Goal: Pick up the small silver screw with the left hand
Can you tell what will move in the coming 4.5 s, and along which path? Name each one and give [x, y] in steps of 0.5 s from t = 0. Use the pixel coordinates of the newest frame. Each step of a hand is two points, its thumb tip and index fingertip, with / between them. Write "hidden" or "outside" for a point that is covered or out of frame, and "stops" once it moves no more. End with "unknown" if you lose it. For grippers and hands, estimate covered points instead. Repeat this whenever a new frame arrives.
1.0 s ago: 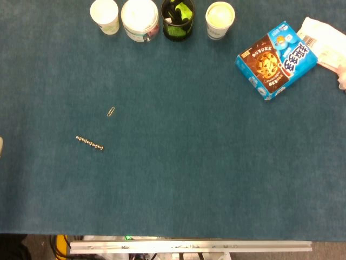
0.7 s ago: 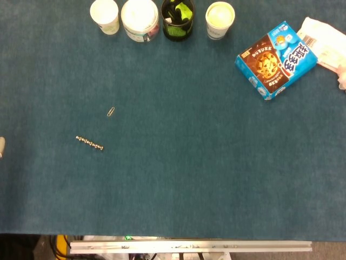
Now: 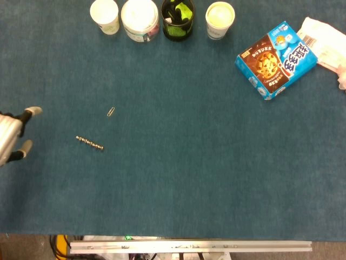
silver metal beaded rod: [90, 143] [90, 143] [90, 143] [90, 143] [90, 143] [90, 143] [90, 143] [92, 144] [94, 144] [92, 129]
left robot hand: [30, 141]/[41, 110] [51, 138]/[58, 123] [64, 145]/[72, 127] [68, 145]/[73, 131] [76, 144]/[79, 133] [77, 142]/[79, 135] [79, 142]/[81, 136] [82, 144]/[84, 138] [83, 143]/[84, 137] [81, 135]/[81, 129]

